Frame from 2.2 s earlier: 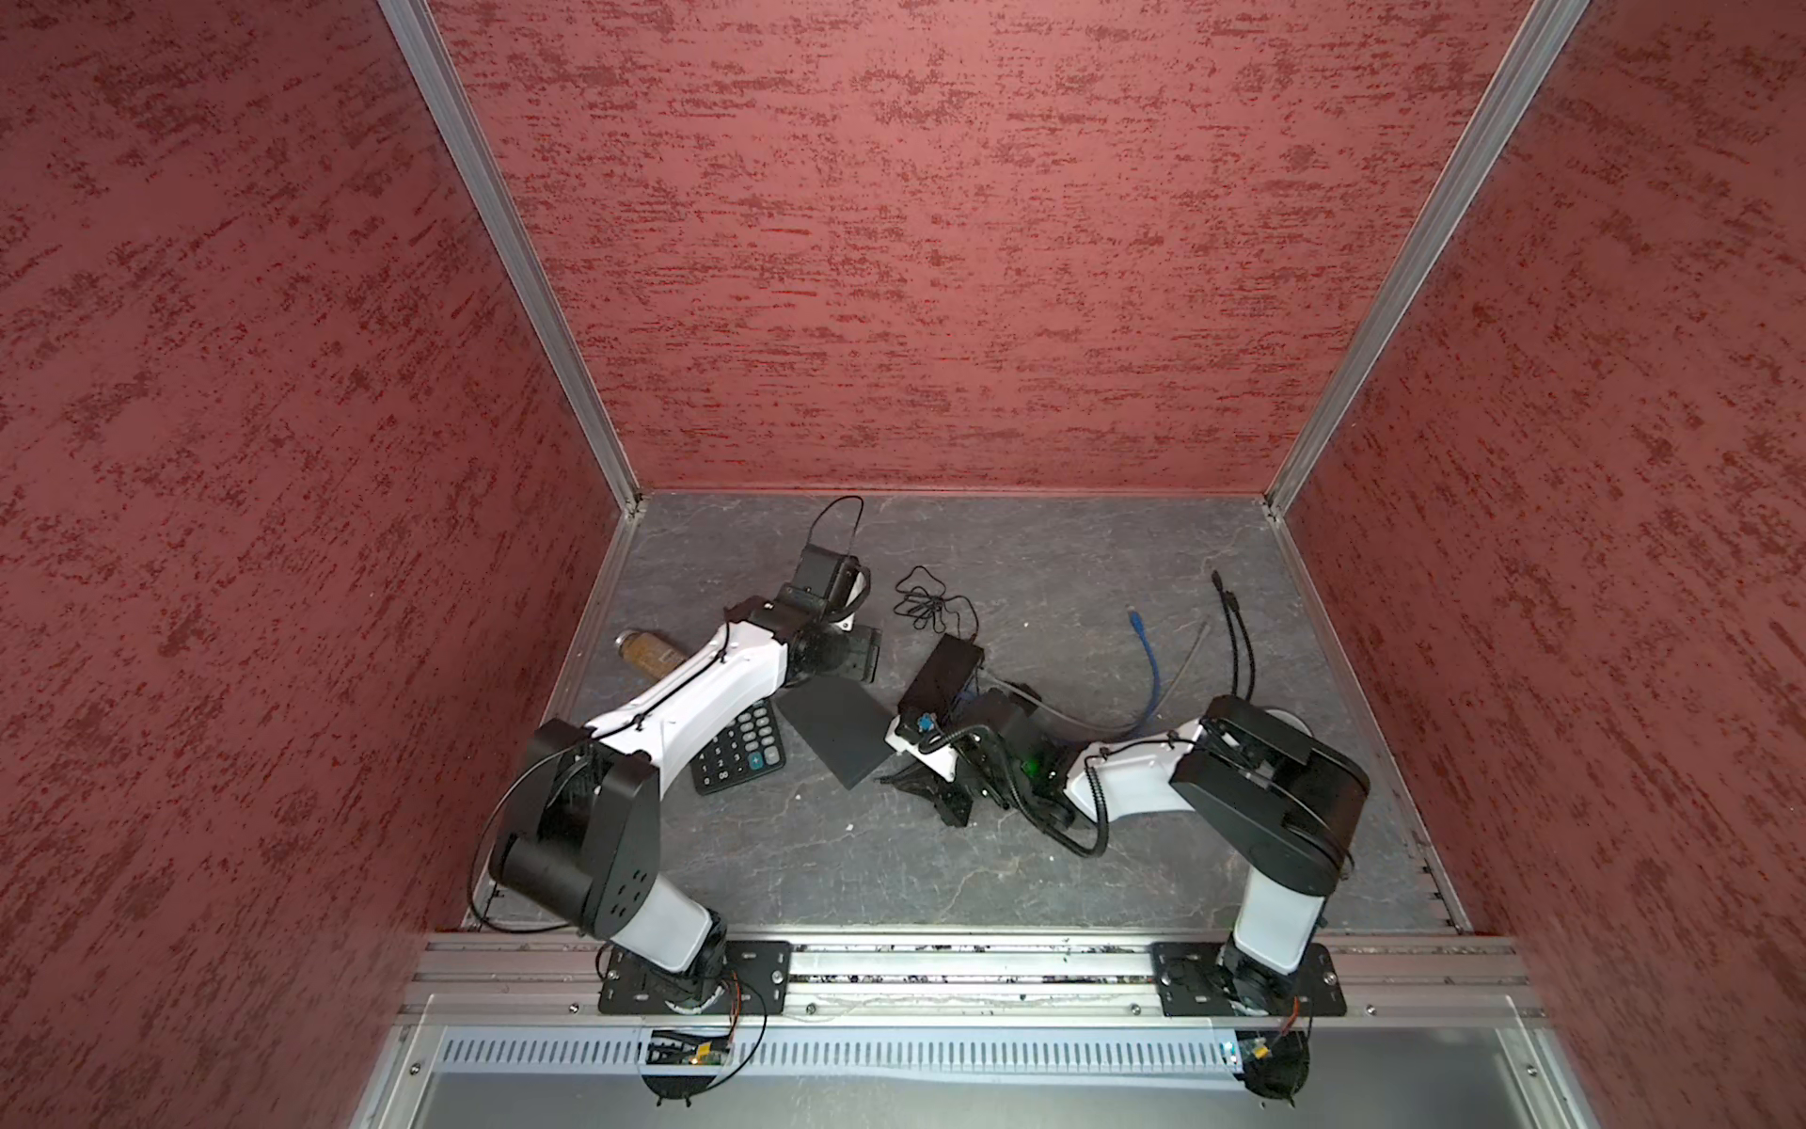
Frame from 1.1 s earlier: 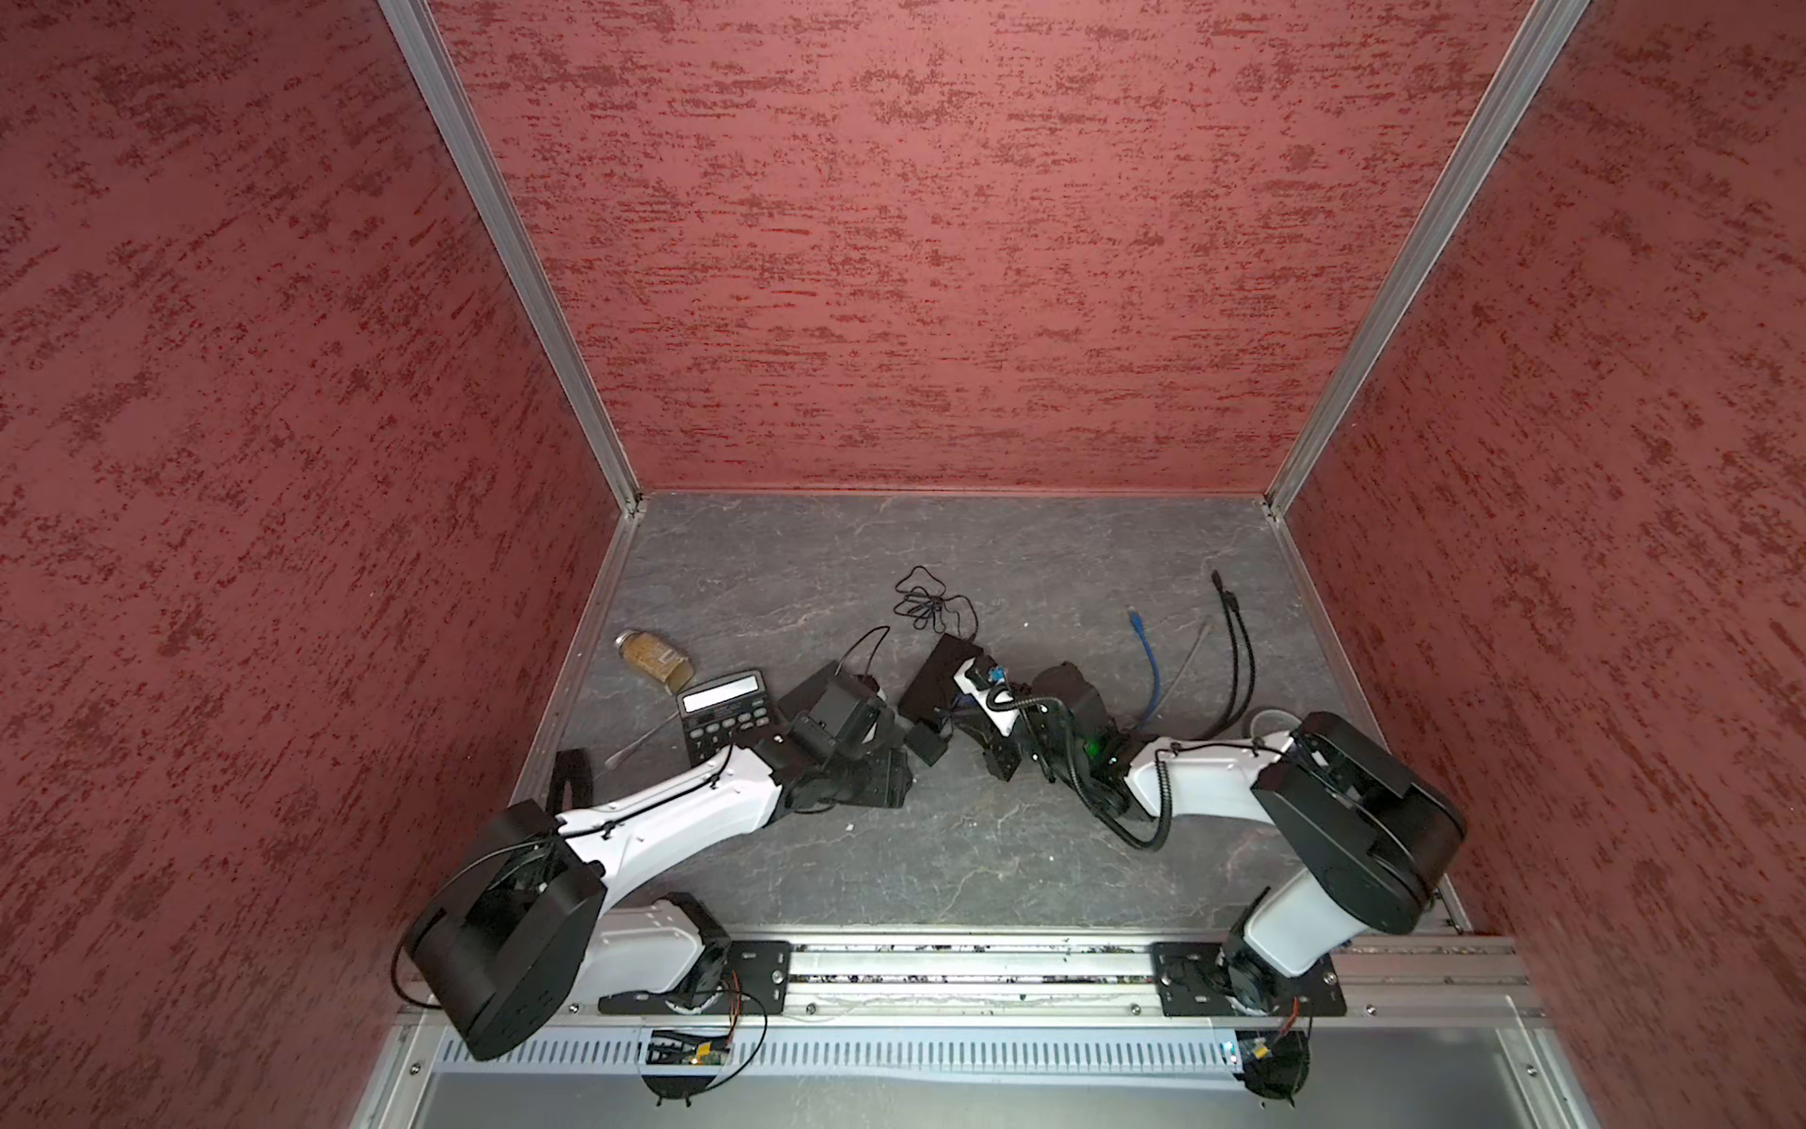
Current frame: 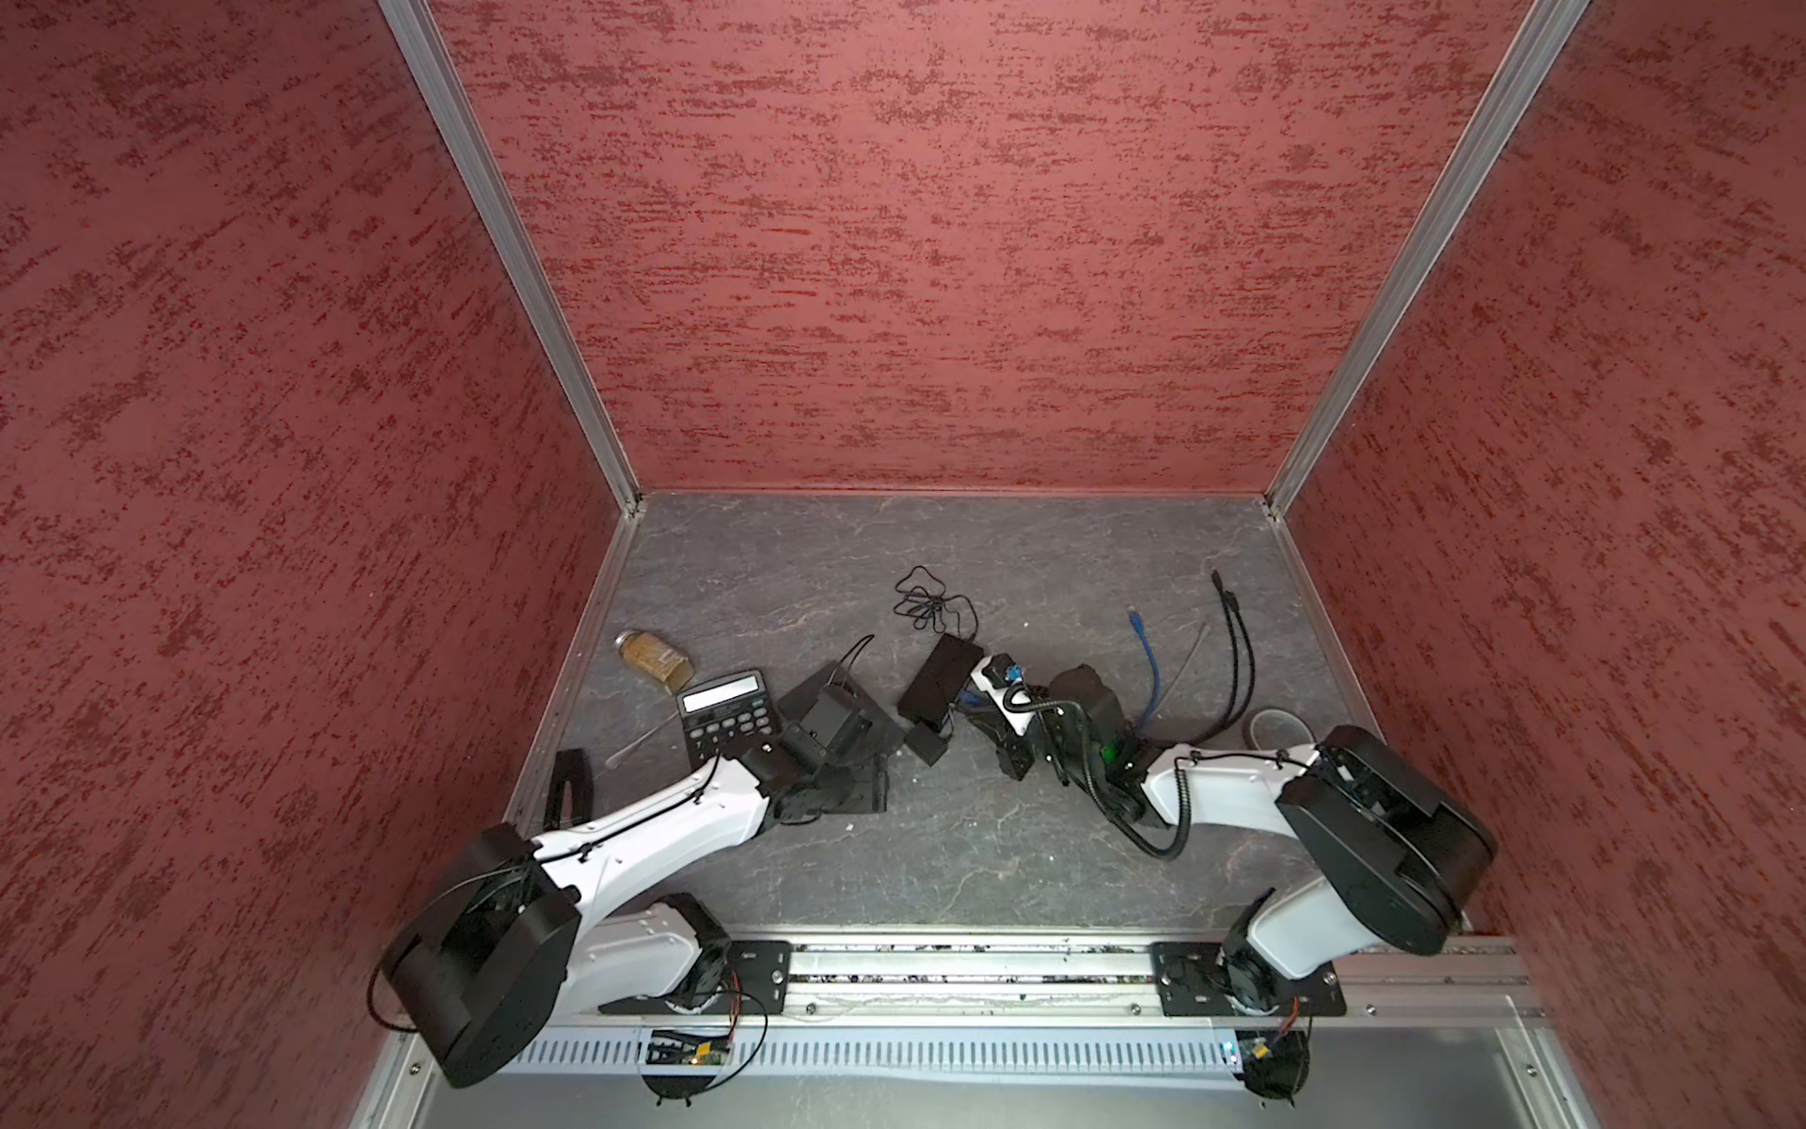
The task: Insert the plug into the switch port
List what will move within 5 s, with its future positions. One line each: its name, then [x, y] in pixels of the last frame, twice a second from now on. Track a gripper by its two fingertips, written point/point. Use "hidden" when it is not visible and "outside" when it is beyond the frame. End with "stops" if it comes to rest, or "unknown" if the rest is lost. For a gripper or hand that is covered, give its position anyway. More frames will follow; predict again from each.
flat dark gray network switch: [838, 723] [855, 697] [871, 671] [873, 664] [872, 663] [872, 663] [874, 669] [879, 684] [882, 697] stops
small black switch with blue ports: [940, 677] [956, 654] [973, 631] stops
black power adapter with thin cord and plug: [926, 742] [938, 719] [951, 696] [954, 692] stops
robot's left gripper: [835, 785]/[884, 785] [853, 778]/[901, 779] [903, 717]/[947, 720] [916, 666]/[959, 671] [860, 601]/[902, 600] [853, 613]/[894, 611] [850, 623]/[890, 623] [854, 651]/[895, 653] [848, 678]/[891, 679] [867, 662]/[910, 668] [888, 654]/[930, 661]
robot's right gripper: [970, 714]/[972, 712] [986, 719]/[987, 717] [996, 715]/[997, 713] [993, 729]/[994, 728] [966, 729]/[967, 727] [938, 725]/[940, 723] [927, 719]/[929, 718] [934, 714]/[935, 712] [959, 726]/[960, 725] stops

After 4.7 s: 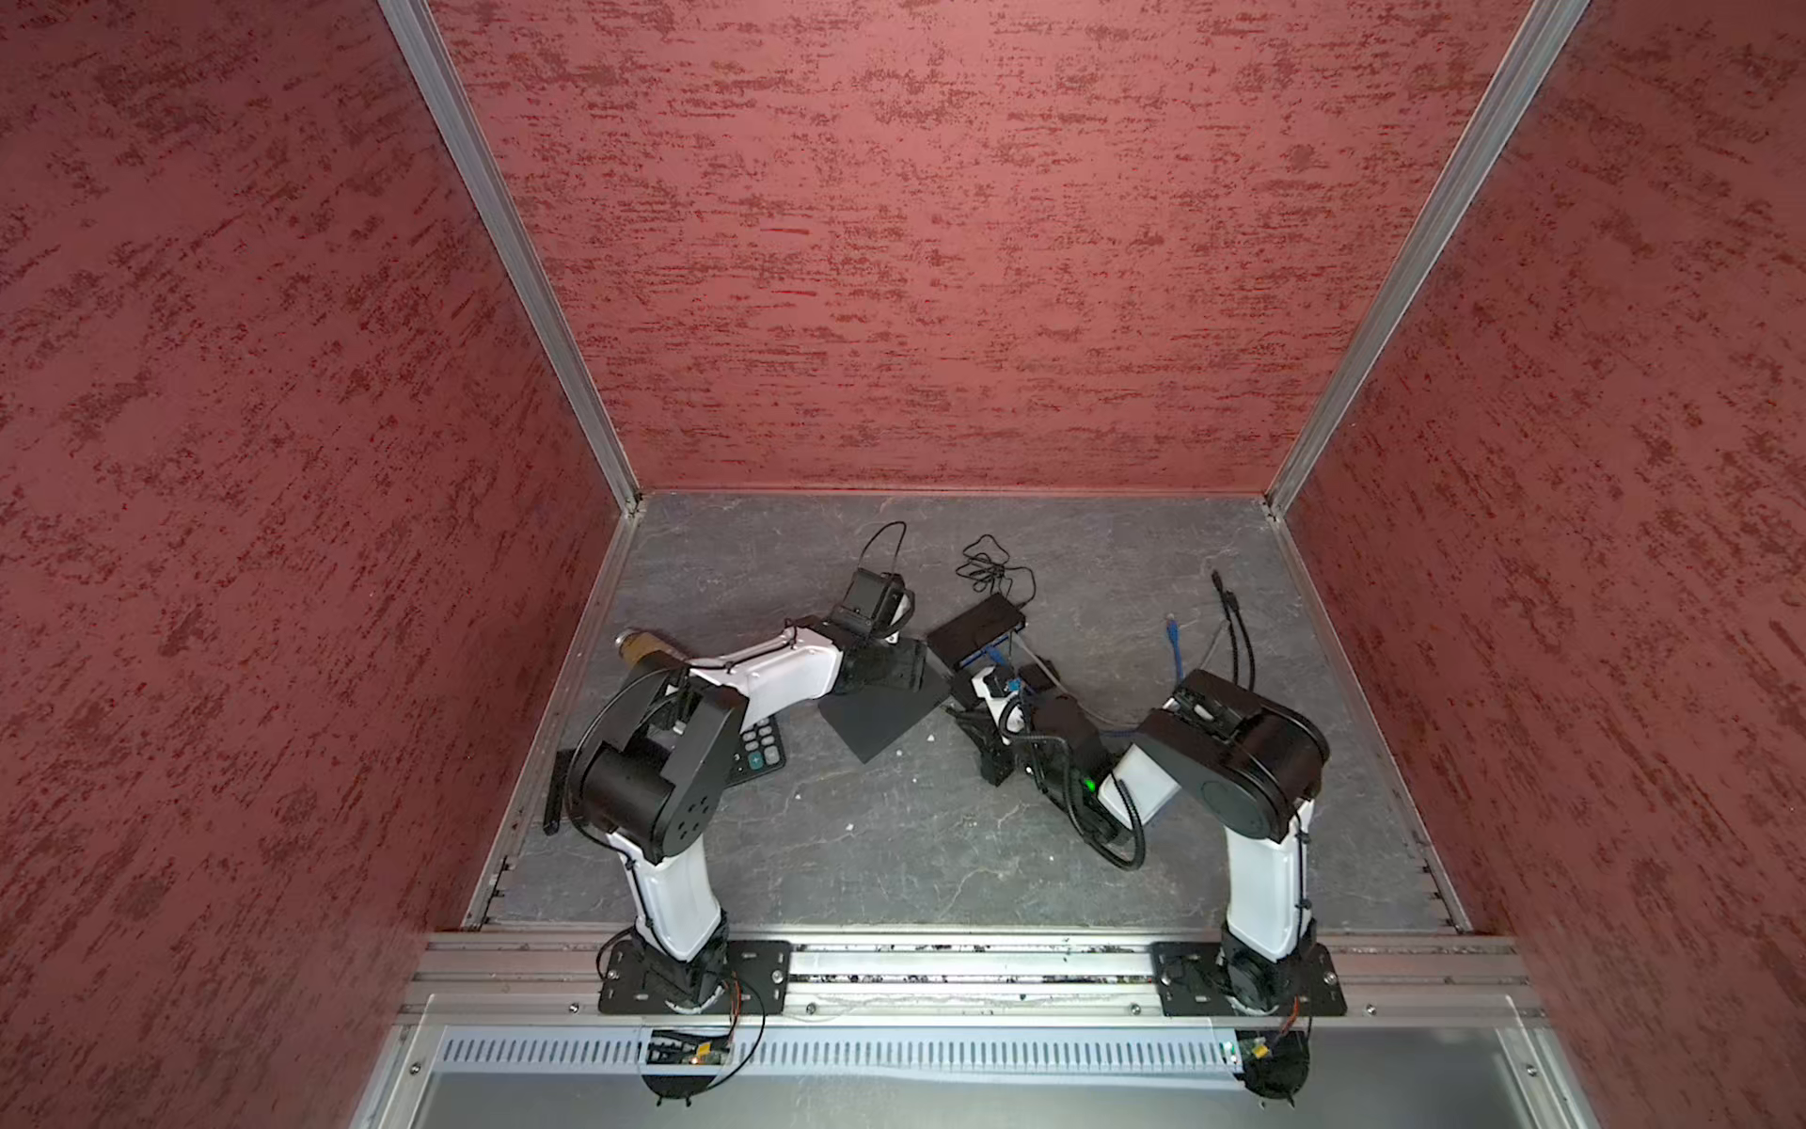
robot's left gripper: [878, 660]/[922, 667] [890, 653]/[932, 660] [882, 649]/[925, 655] [880, 654]/[923, 659] [884, 653]/[926, 658] [884, 649]/[926, 655] [886, 644]/[927, 654] [889, 640]/[930, 654] [893, 638]/[932, 653] [921, 641]/[959, 657] [934, 645]/[971, 659]
robot's right gripper: [962, 716]/[964, 715] [961, 715]/[963, 714] [959, 714]/[961, 712] [958, 713]/[960, 712] [954, 711]/[956, 710] [948, 709]/[950, 707] [944, 704]/[945, 703] [939, 703]/[942, 700] [939, 701]/[941, 698] [925, 697]/[928, 694] [923, 708]/[934, 697]

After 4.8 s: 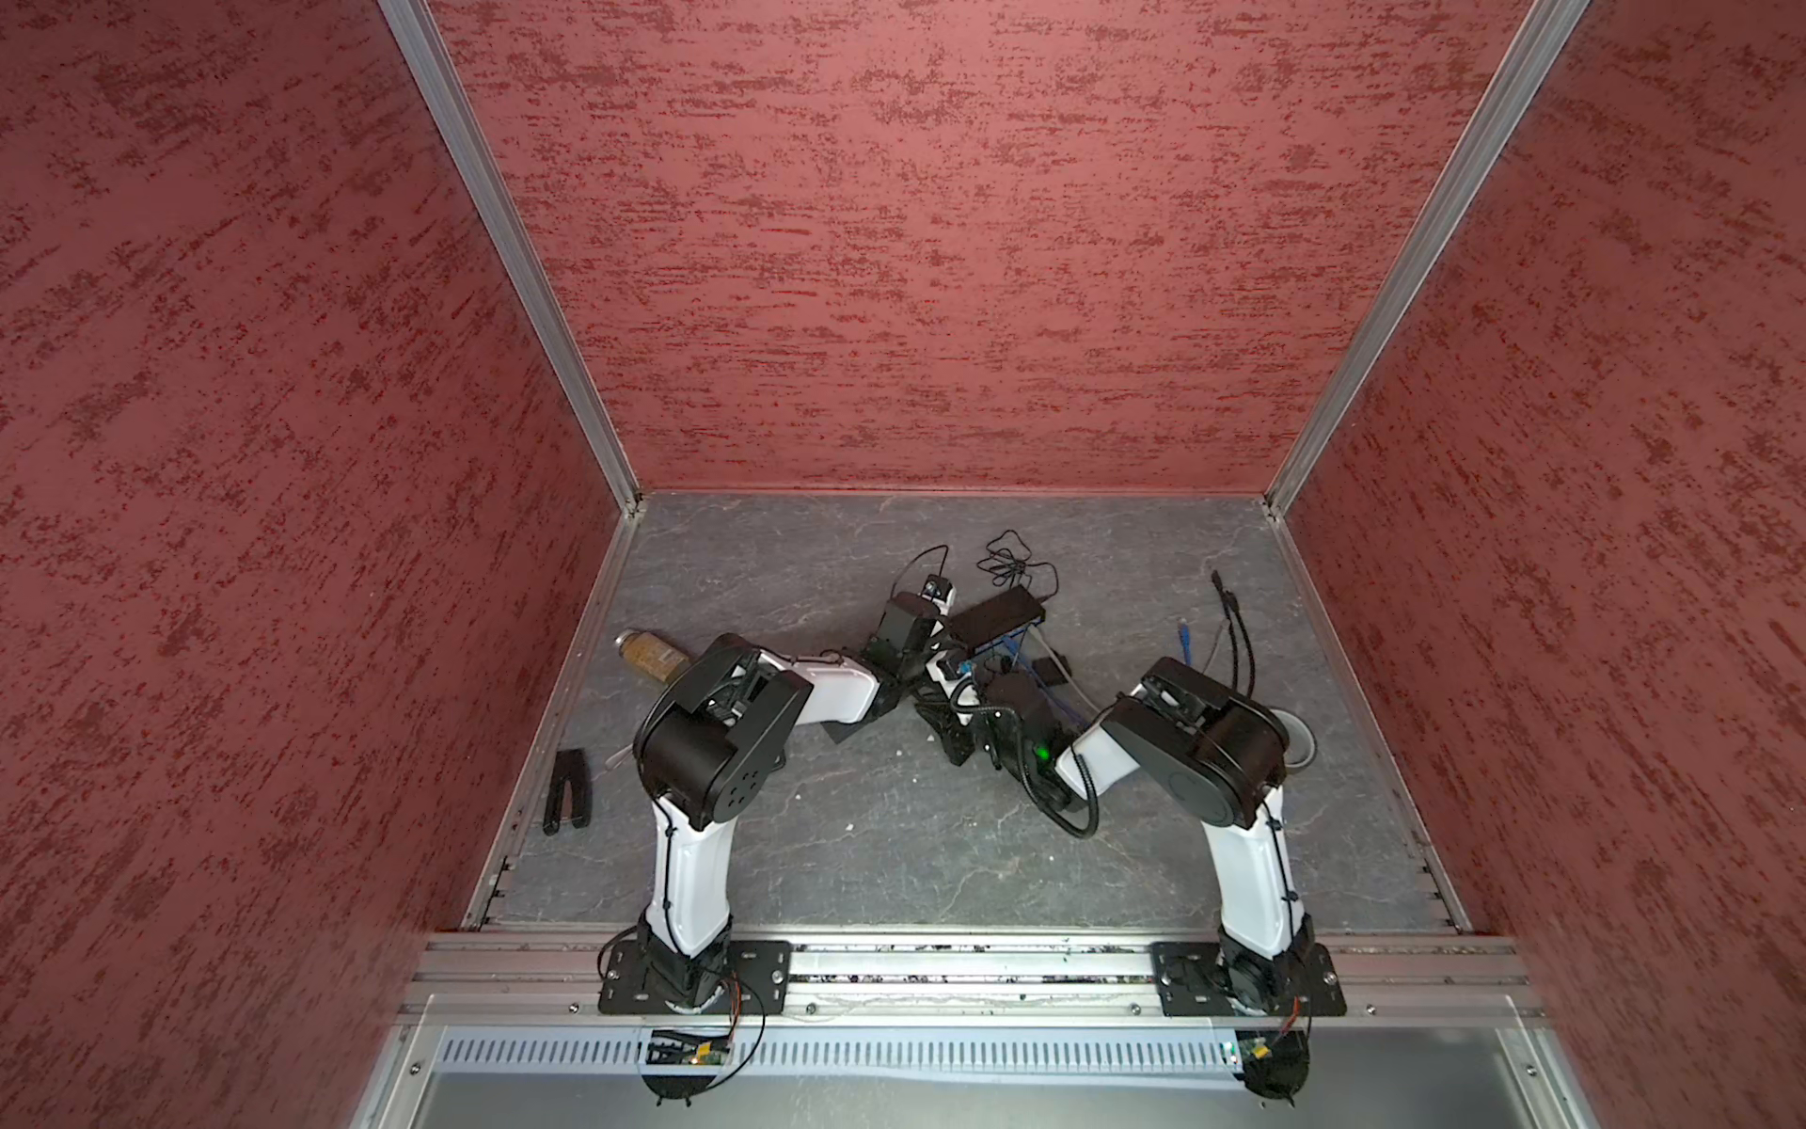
robot's left gripper: [927, 642]/[965, 657] [939, 650]/[976, 664] [911, 643]/[949, 653] [880, 631]/[922, 639] [825, 658]/[868, 658] stops
robot's right gripper: [922, 702]/[930, 695] [932, 710]/[947, 696] [936, 690]/[957, 671] [957, 673]/[982, 658] [955, 659]/[984, 646] [943, 686]/[970, 674] [919, 687]/[944, 679] [902, 685]/[926, 678] [905, 684]/[929, 678] [953, 658]/[981, 652] [976, 686]/[1004, 681]

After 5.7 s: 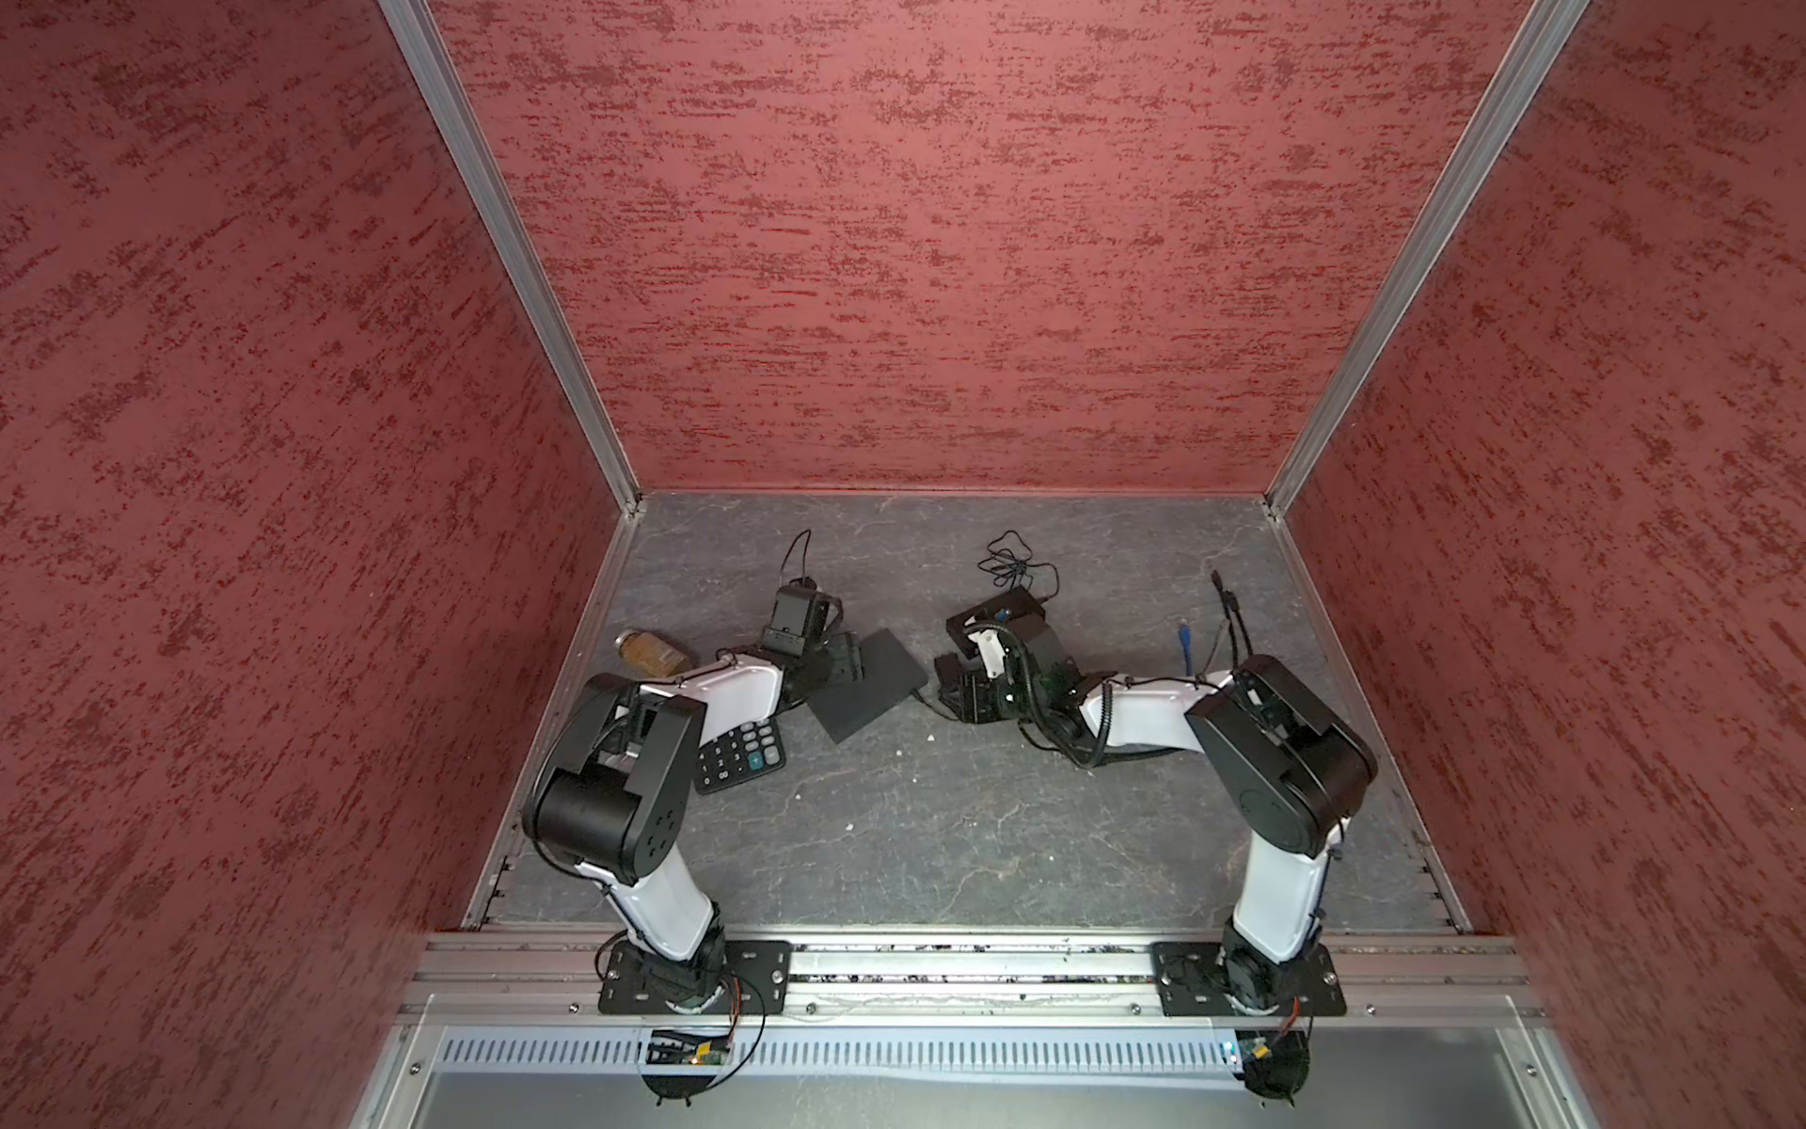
flat dark gray network switch: [866, 686] [866, 686] [866, 686] [869, 704] [871, 710] [876, 715] [886, 719] [908, 718] stops
robot's left gripper: [816, 664]/[859, 655] [807, 667]/[850, 657] [807, 668]/[850, 657] [829, 681]/[872, 672] [833, 692]/[877, 682] [823, 717]/[867, 707] [841, 732]/[886, 725] [879, 738]/[924, 736] [872, 743]/[919, 742] [846, 682]/[891, 675] [835, 670]/[877, 660]
robot's right gripper: [940, 695]/[965, 691] [914, 684]/[936, 680] [906, 683]/[928, 679] [898, 673]/[920, 670] [906, 670]/[929, 666] [920, 681]/[944, 675] [907, 687]/[931, 681] [899, 675]/[924, 668] [941, 648]/[971, 640] [957, 727]/[991, 703] [886, 761]/[932, 706]

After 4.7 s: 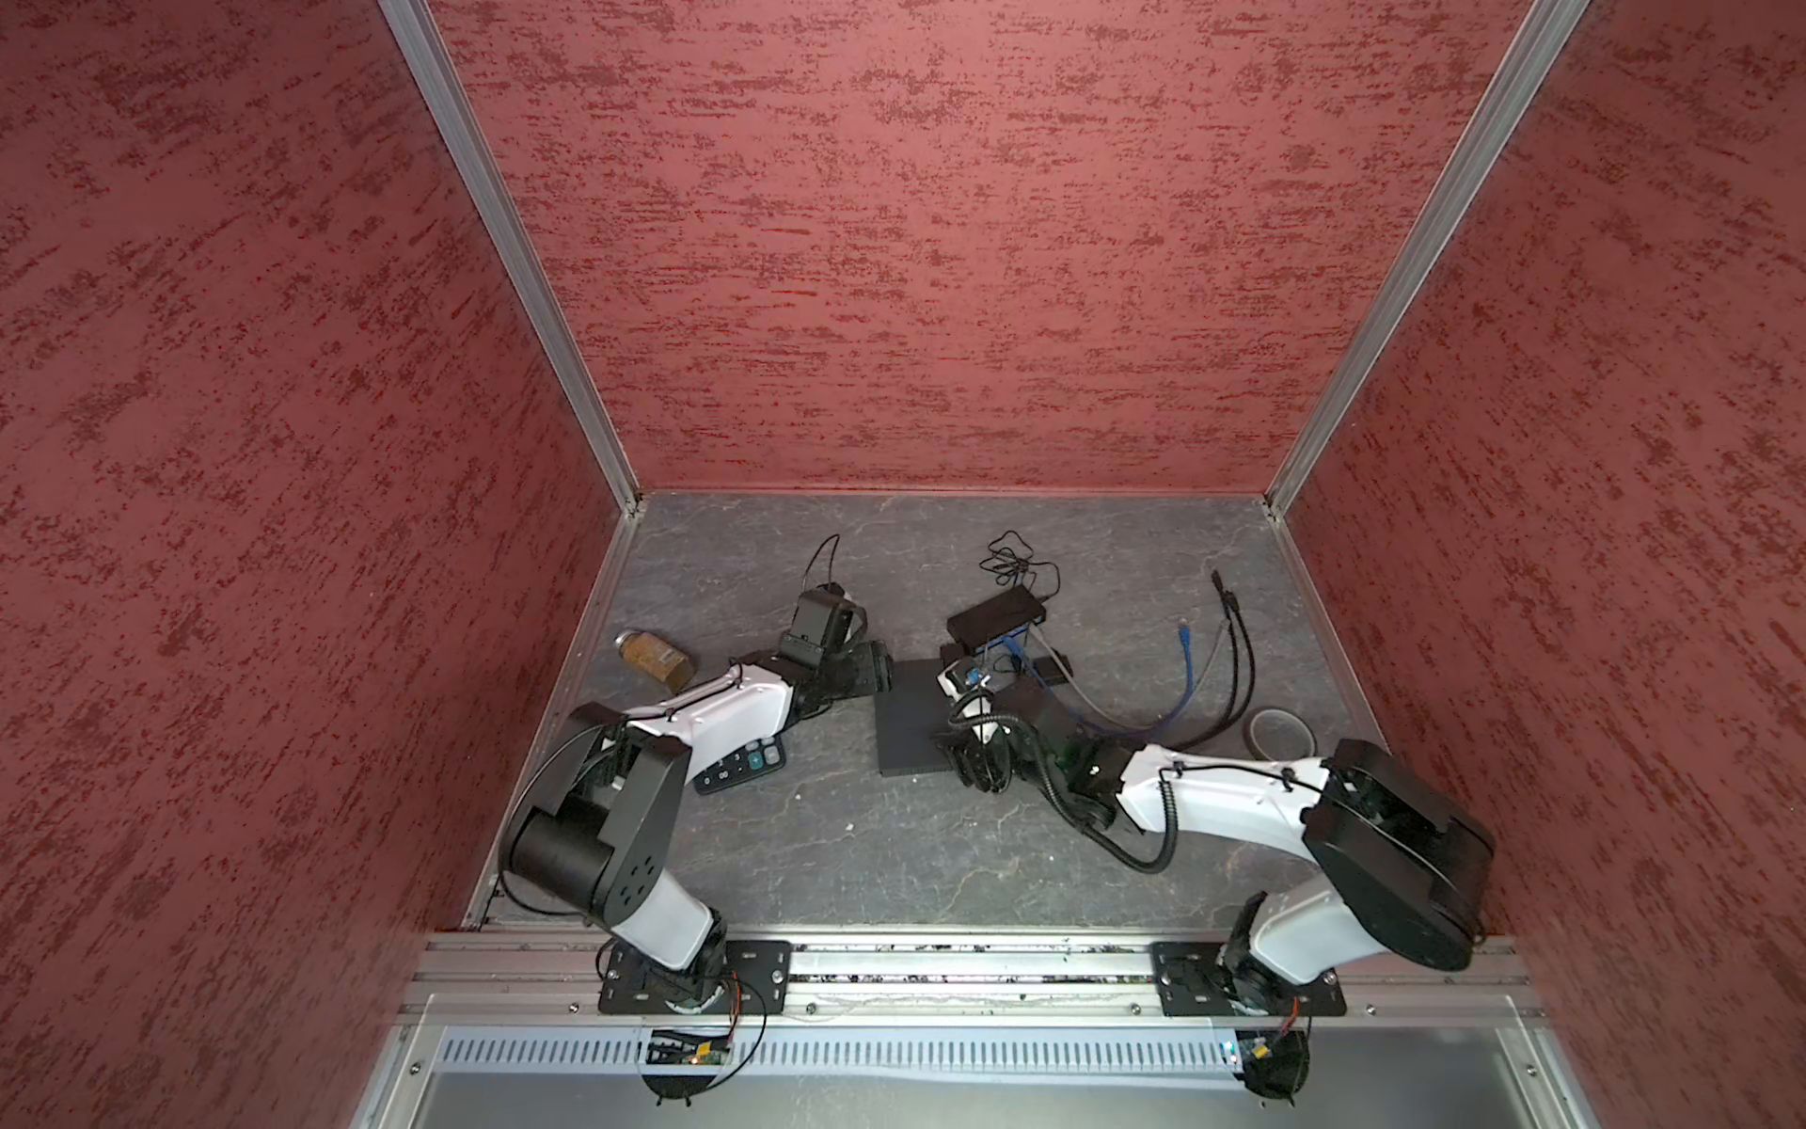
flat dark gray network switch: [914, 717] [914, 717] [914, 717] [928, 712] [947, 714] [953, 716] [956, 719] [948, 707] [933, 679] stops
black power adapter with thin cord and plug: [954, 660] [954, 660] [954, 660] [956, 653] [957, 649] [957, 649] [955, 647] [947, 639] [937, 626] stops
robot's left gripper: [844, 672]/[889, 664] [832, 668]/[874, 658] [826, 669]/[867, 657] [845, 666]/[886, 659] [874, 663]/[916, 662] [890, 666]/[931, 667] [910, 674]/[950, 678] [897, 680]/[939, 684] [879, 680]/[922, 676] stops
robot's right gripper: [936, 738]/[971, 707] [872, 766]/[917, 709] [879, 770]/[924, 717] [911, 775]/[962, 729] [970, 786]/[1029, 753] [986, 795]/[1046, 767] [964, 776]/[1018, 756] [949, 752]/[1001, 734] [931, 698]/[982, 683] [926, 684]/[978, 664] [971, 686]/[1027, 660]

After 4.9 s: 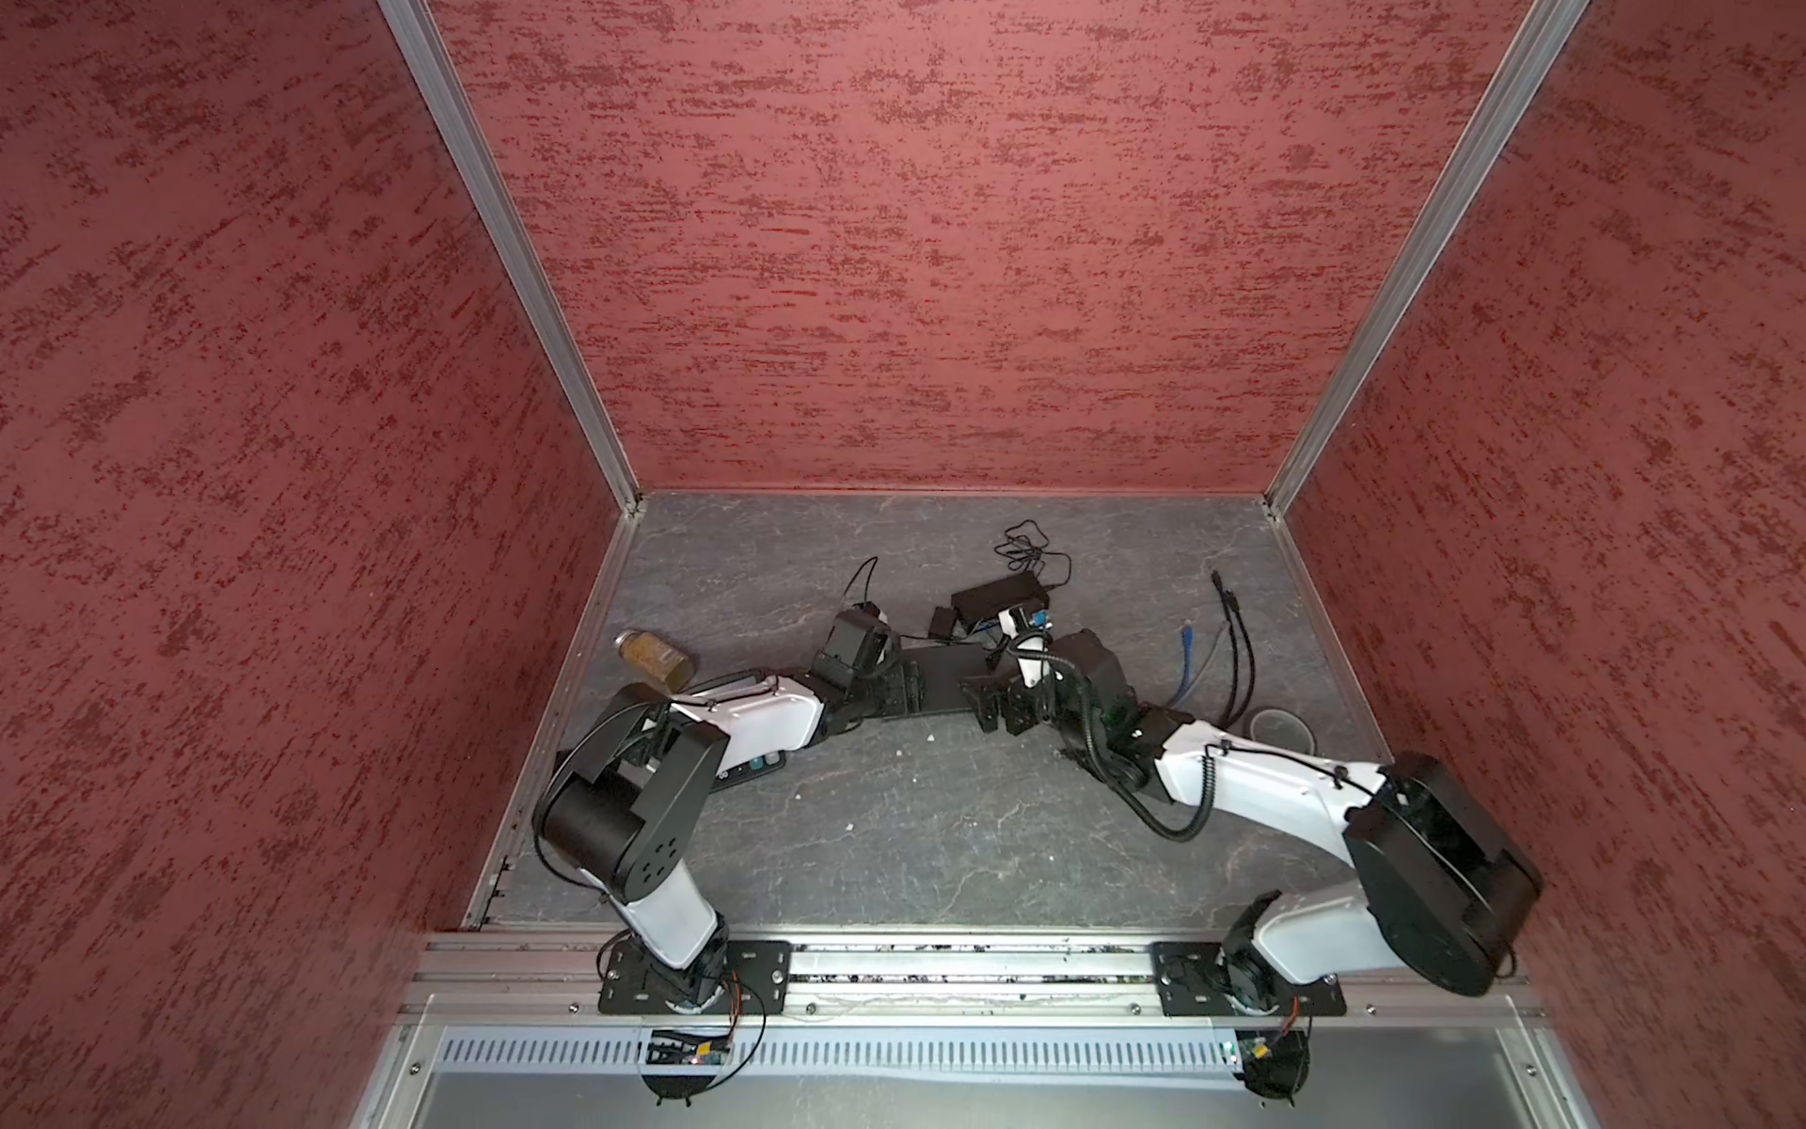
robot's right gripper: [962, 682]/[1017, 656] [1034, 694]/[1078, 657] [1060, 759]/[1079, 726] [1077, 770]/[1087, 750] [1092, 779]/[1097, 769] [1098, 773]/[1104, 760] [1100, 773]/[1105, 761] [1092, 776]/[1097, 764] [1086, 776]/[1094, 756] [1080, 767]/[1083, 759] [1053, 733]/[1057, 725]

